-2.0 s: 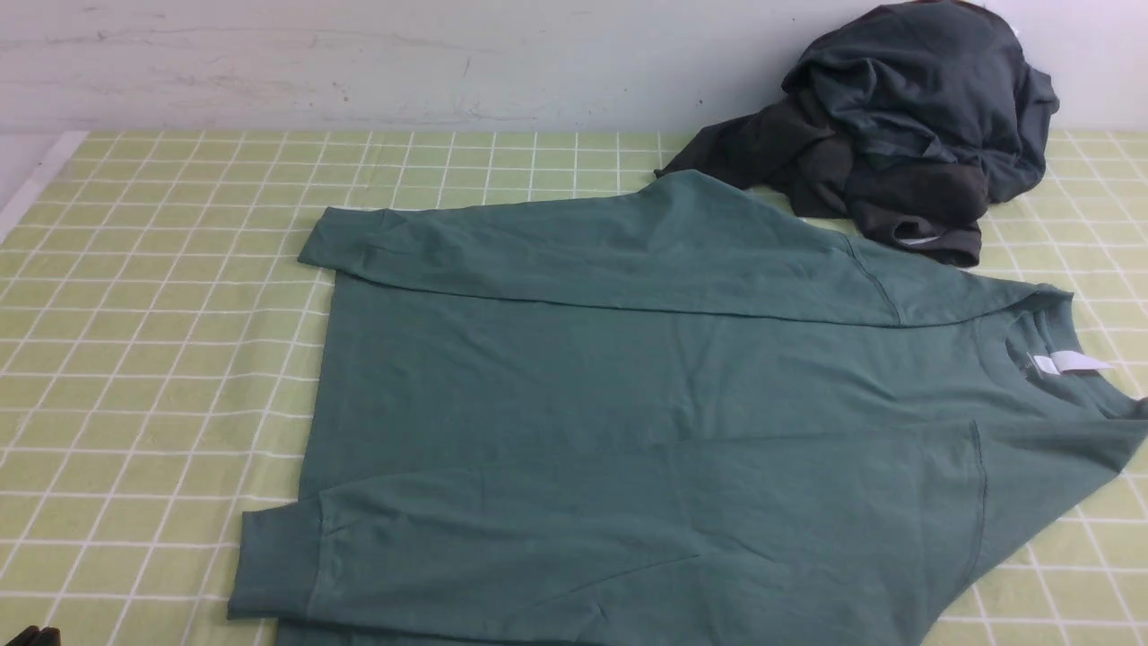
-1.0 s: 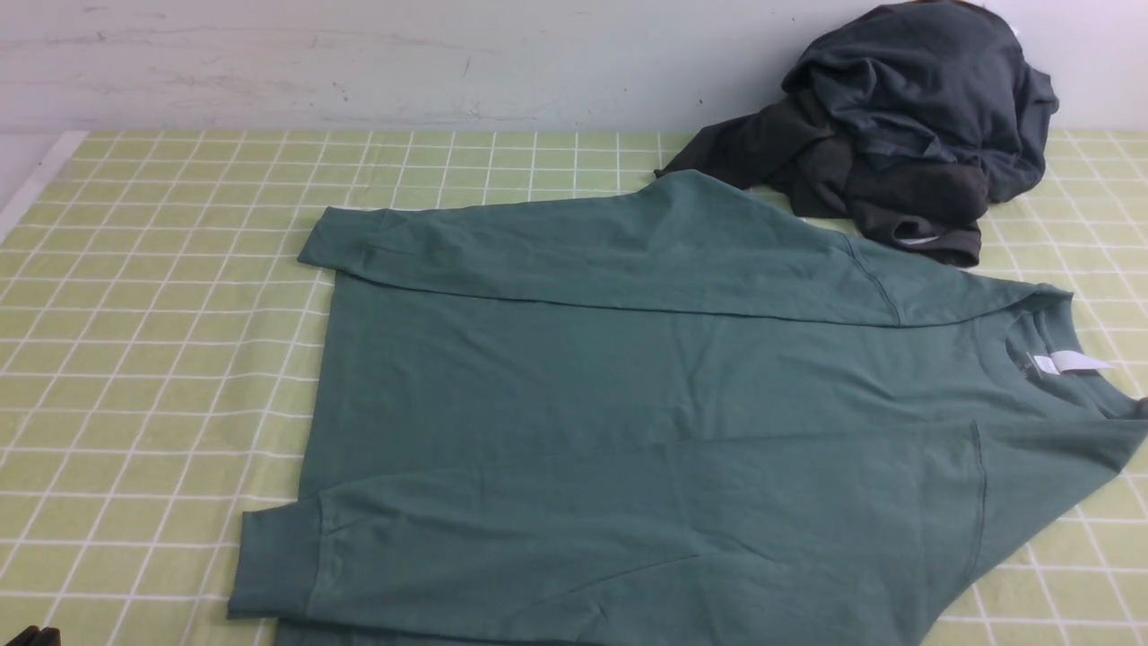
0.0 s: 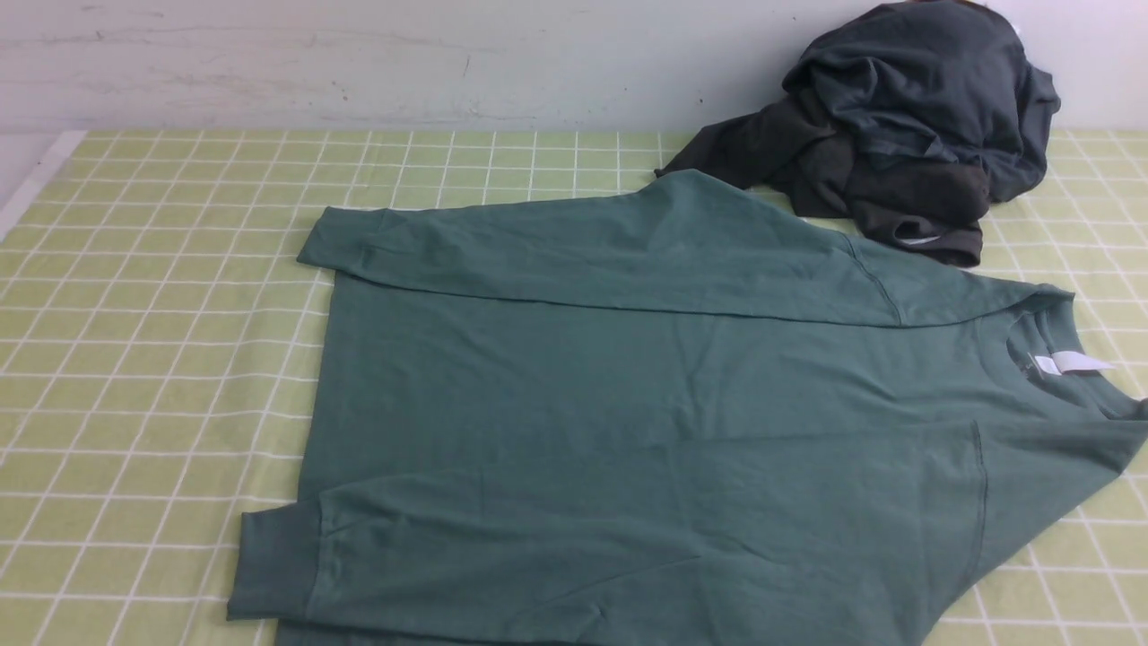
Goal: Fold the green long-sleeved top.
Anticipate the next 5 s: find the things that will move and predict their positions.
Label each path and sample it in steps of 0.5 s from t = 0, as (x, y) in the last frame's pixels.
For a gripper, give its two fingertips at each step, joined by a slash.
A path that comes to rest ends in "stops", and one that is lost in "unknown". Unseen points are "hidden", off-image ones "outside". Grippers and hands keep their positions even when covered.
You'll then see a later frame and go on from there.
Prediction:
robot's left gripper: outside outside (233, 535)/(259, 535) (283, 520)/(289, 520) (346, 149)/(350, 150) (315, 276)/(342, 279) (321, 243)/(340, 242) (310, 156)/(313, 156) (270, 505)/(289, 506) (297, 619)/outside outside
robot's right gripper: outside outside (997, 573)/(998, 573) (983, 565)/(984, 565) (993, 559)/(993, 558) (989, 548)/(990, 547) (987, 537)/(988, 537) (992, 543)/(992, 542) (1004, 517)/(1004, 516) stops

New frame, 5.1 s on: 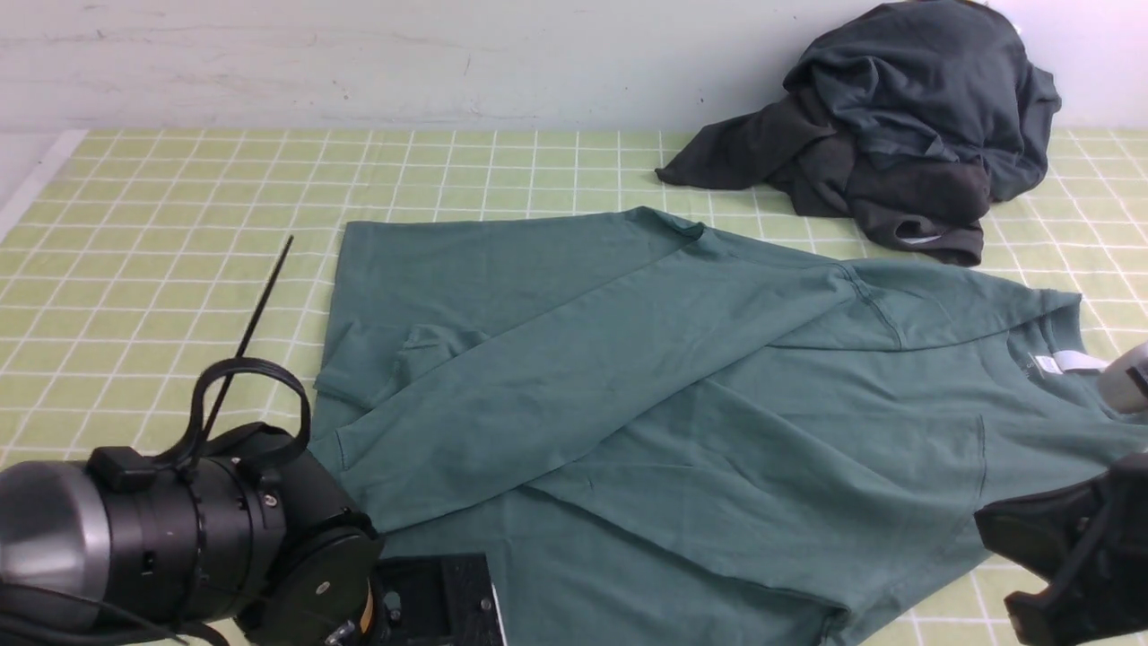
green long-sleeved top: (678, 436) (676, 433) (674, 430) (666, 417) (639, 367) (639, 364) (639, 364) (628, 327) (631, 293) (646, 287) (651, 293)
robot's left gripper: outside outside outside outside (296, 231)/(298, 232) (321, 365)/(327, 367) (304, 429)/(344, 452) (316, 270)/(318, 271) (316, 145)/(318, 146) (333, 172)/(343, 173) (317, 202)/(344, 206)
robot's right gripper: (996, 526)/(997, 526) (991, 483)/(996, 466) (1053, 551)/(1036, 500) (1009, 527)/(1008, 519) (957, 305)/(957, 304) (908, 366)/(909, 365) (900, 356)/(901, 355) (915, 366)/(916, 365) (894, 286)/(894, 285) (880, 217)/(895, 207) (825, 194)/(831, 192)

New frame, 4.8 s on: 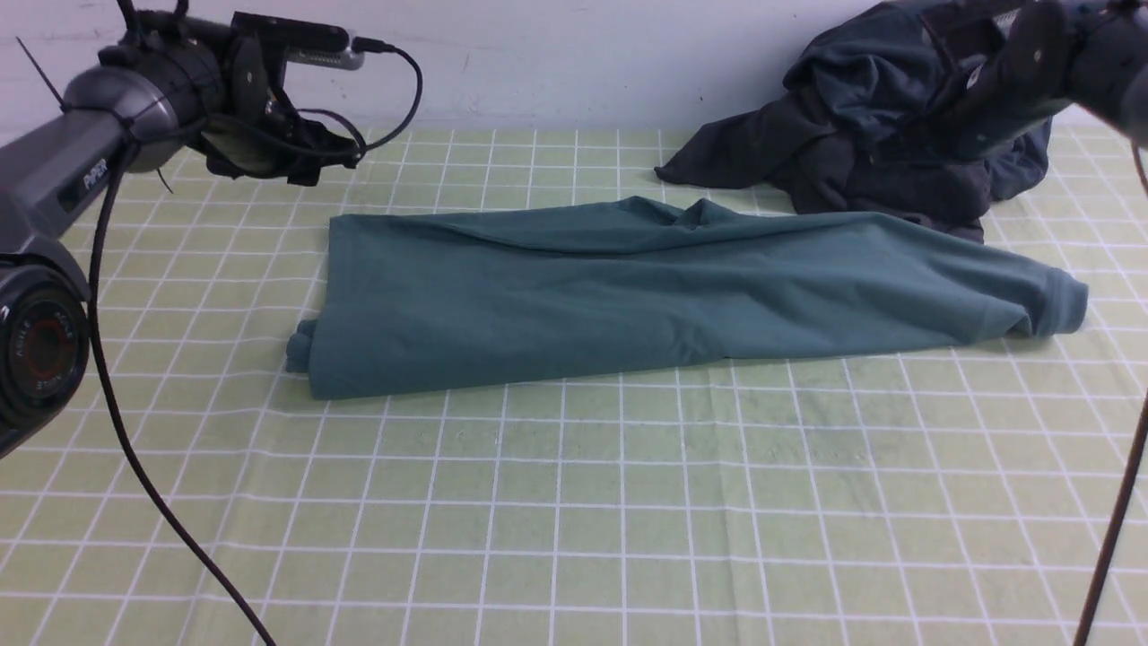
green long-sleeved top: (651, 293) (651, 293) (651, 289) (651, 289) (651, 289) (662, 286) (714, 271) (653, 276) (593, 294) stops
robot's left gripper: (277, 164)/(318, 170) (443, 315)/(444, 315) (431, 283)/(431, 283) outside (144, 332)/(144, 332) (8, 478)/(8, 478) outside (2, 458)/(2, 458) (11, 473)/(11, 473) (53, 436)/(53, 436) (327, 251)/(327, 251)
robot's right gripper: (895, 169)/(930, 158) (696, 240)/(696, 240) outside (806, 248)/(806, 248) (963, 256)/(1016, 251) (981, 318)/(1038, 325) (1078, 226)/(1082, 226) (691, 46)/(694, 46) (473, 165)/(512, 160) (654, 143)/(665, 138) (682, 331)/(682, 331)

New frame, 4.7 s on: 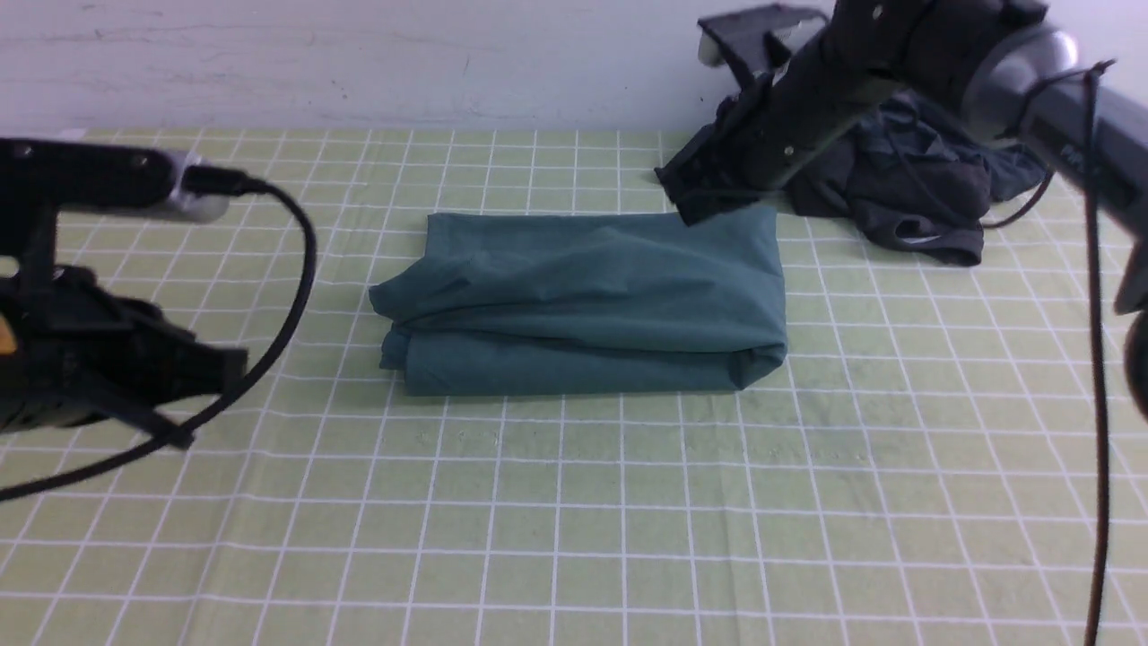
robot's left gripper: (174, 357)/(174, 357) (407, 234)/(407, 234) (502, 291)/(502, 291) (399, 168)/(399, 168) (74, 96)/(74, 96) outside outside outside stops
robot's right gripper: (682, 211)/(683, 211) (687, 321)/(687, 321) (690, 295)/(690, 295) (713, 332)/(713, 332) (832, 46)/(832, 46) (974, 29)/(974, 29) outside outside outside outside outside

